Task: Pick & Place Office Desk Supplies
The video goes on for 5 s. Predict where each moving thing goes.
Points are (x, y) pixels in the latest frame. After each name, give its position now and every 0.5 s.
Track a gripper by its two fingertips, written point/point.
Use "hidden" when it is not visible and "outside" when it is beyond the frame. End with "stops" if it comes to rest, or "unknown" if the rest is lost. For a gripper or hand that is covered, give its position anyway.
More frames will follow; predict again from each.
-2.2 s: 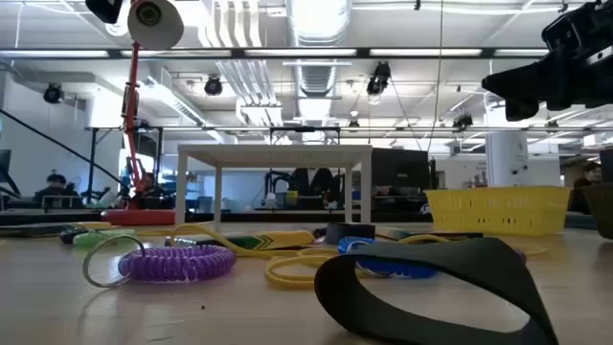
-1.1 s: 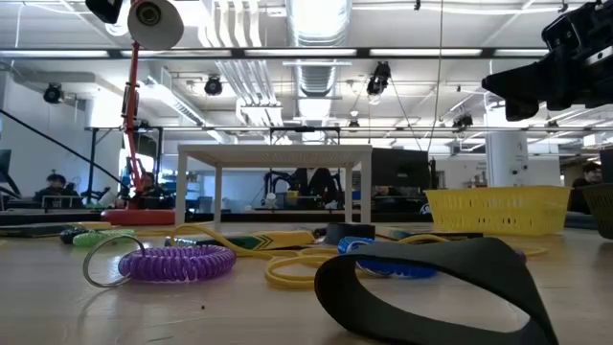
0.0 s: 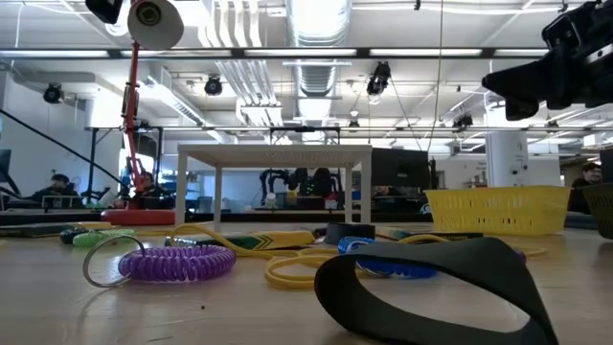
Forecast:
yellow plastic basket: (497, 210) (497, 210) (497, 210) (497, 210) (470, 181) (415, 134) (303, 77) (322, 131) (324, 135) stops
robot's right gripper: (486, 81)/(484, 82) outside (439, 89)/(440, 91) (459, 154)/(467, 157) (479, 211)/(481, 209) (402, 67)/(402, 67) (297, 88)/(297, 88) (323, 136)/(323, 136) (328, 136)/(329, 134) (365, 68)/(366, 74) (570, 114)/(589, 117)

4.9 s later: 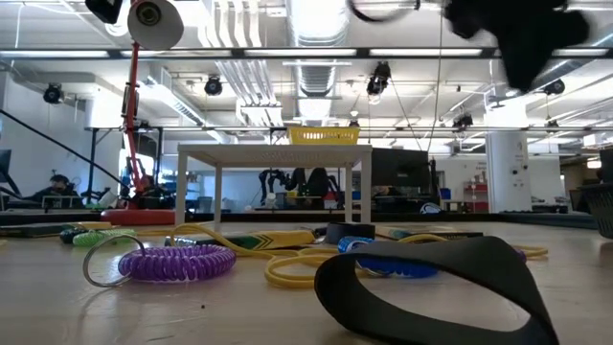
black plastic basket: (603, 210) (603, 210) (586, 212) (437, 114) (321, 96) (321, 123) (323, 124) stops
robot's right gripper: (522, 92)/(534, 97) (597, 191)/outside (609, 221)/outside (379, 70)/(379, 71) (310, 105)/(310, 105) (315, 130)/(315, 130) (323, 99)/(327, 98) (371, 97)/(376, 96) (363, 127)/(366, 127) (361, 116)/(362, 116) (445, 83)/(445, 85)

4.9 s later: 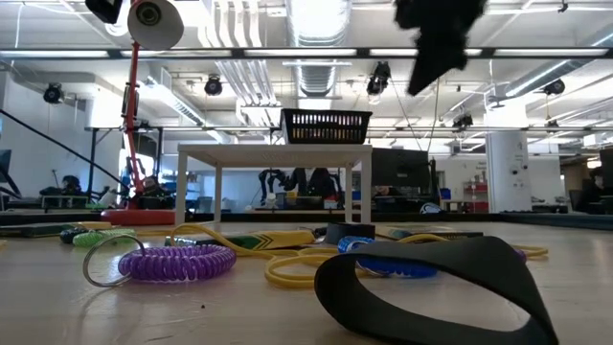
red plastic basket: hidden hidden hidden hidden hidden hidden (395, 127) (327, 95) (308, 95) (302, 102) (279, 96)
robot's left gripper: outside outside outside outside outside outside outside outside outside (187, 8)/(188, 4) (232, 80)/(250, 48)
robot's right gripper: (414, 92)/(414, 93) outside outside outside outside outside (402, 121)/(402, 121) (353, 99)/(354, 99) (348, 87)/(348, 87) (335, 103)/(335, 104) (310, 84)/(310, 84)

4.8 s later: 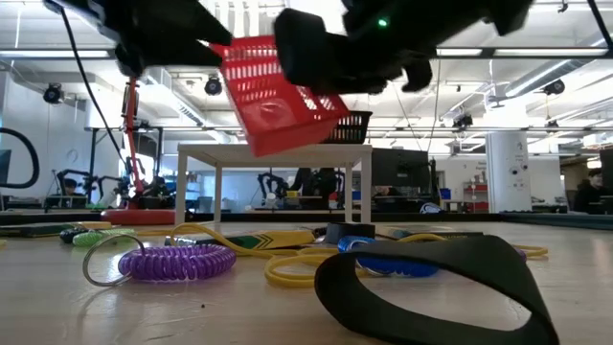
red plastic basket: (281, 96) (278, 96) (282, 95) (282, 88) (259, 63) (227, 61) (223, 94) (218, 118) (221, 127) (227, 127) (242, 129)
robot's left gripper: (226, 63)/(234, 40) (227, 76)/(244, 43) (218, 97)/(239, 80) (238, 94)/(245, 88) (222, 46)/(222, 46) (213, 68)/(215, 68) (208, 98)/(210, 96) (204, 117)/(212, 111) (213, 96)/(220, 89) (158, 96)/(165, 94) (210, 118)/(217, 118)
robot's right gripper: (316, 89)/(316, 89) (316, 83)/(317, 83) (323, 83)/(323, 83) (319, 83)/(320, 83) (323, 45)/(344, 44) (386, 57)/(404, 63) (387, 60)/(404, 66) (388, 62)/(404, 68) (388, 62)/(404, 68) (382, 66)/(396, 73) (382, 67)/(396, 74)

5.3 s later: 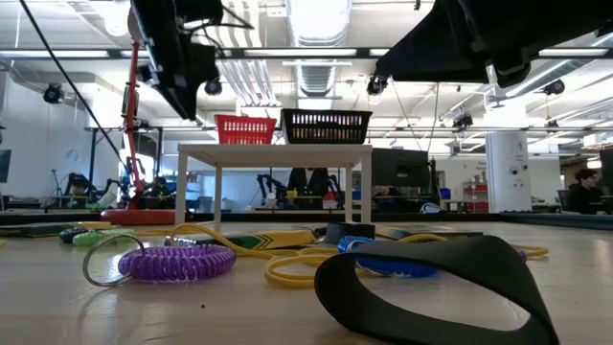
yellow plastic basket: (324, 136) (324, 136) (324, 136) (317, 136) (309, 136) hidden hidden hidden hidden hidden hidden
black plastic basket: (326, 127) (326, 127) (326, 127) (326, 127) (326, 127) (322, 127) (315, 127) stops
yellow and green crayon box: (433, 236) (433, 236) (433, 236) (433, 236) (433, 236) (433, 236) (433, 236) (433, 236) (433, 236) (427, 236) (414, 233)
black tape roll: (351, 234) (351, 234) (351, 234) (351, 234) (351, 234) (351, 234) (351, 234) (351, 234) (351, 234) (343, 231) (331, 228)
robot's left gripper: (187, 119)/(193, 120) (213, 136)/(219, 137) (206, 137)/(211, 140) (217, 135)/(222, 136) (210, 135)/(215, 137) (192, 145)/(197, 146) (192, 139)/(197, 140) (216, 81)/(218, 77) (216, 94)/(212, 86) (341, 214)/(349, 213) (359, 245)/(368, 246)
robot's right gripper: (381, 68)/(393, 75) (389, 64)/(396, 70) (387, 114)/(390, 114) (359, 140)/(359, 140) (361, 136)/(361, 136) (377, 135)/(377, 135) (360, 138)/(360, 139) (409, 147)/(409, 147) (486, 217)/(495, 225) (438, 226)/(455, 240) (414, 232)/(427, 248)

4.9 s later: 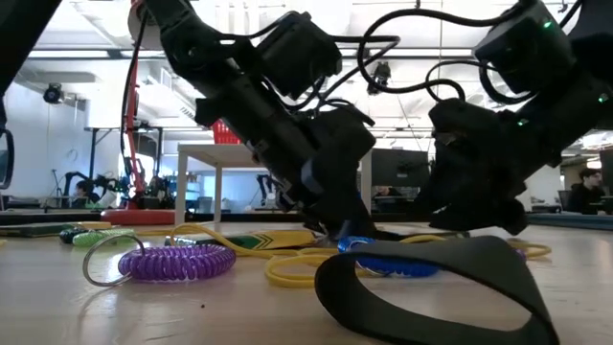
yellow and green crayon box: (420, 236) (393, 222) (385, 204) (371, 213) (370, 225) (370, 227) (379, 227) (395, 176) (382, 64) (329, 63) (299, 98)
black tape roll: (333, 228) (321, 230) (317, 230) (322, 230) (324, 229) stops
yellow cable: (326, 256) (322, 254) (308, 256) stops
robot's left gripper: (360, 248)/(370, 249) (352, 236)/(361, 236) (352, 197)/(360, 194) (355, 185)/(363, 185) (337, 140)/(344, 144) (336, 219)/(335, 219) (352, 241)/(360, 241) (338, 234)/(346, 235) (265, 110)/(269, 110) (214, 88)/(218, 85) (211, 87)/(214, 82)
robot's right gripper: (413, 232)/(428, 249) (426, 205)/(430, 214) (418, 199)/(418, 199) (406, 173)/(406, 173) (411, 174)/(411, 174) (400, 208)/(405, 218) (395, 215)/(400, 237) (407, 190)/(407, 208) (377, 43)/(377, 47) (325, 54)/(327, 56) (295, 90)/(298, 92)

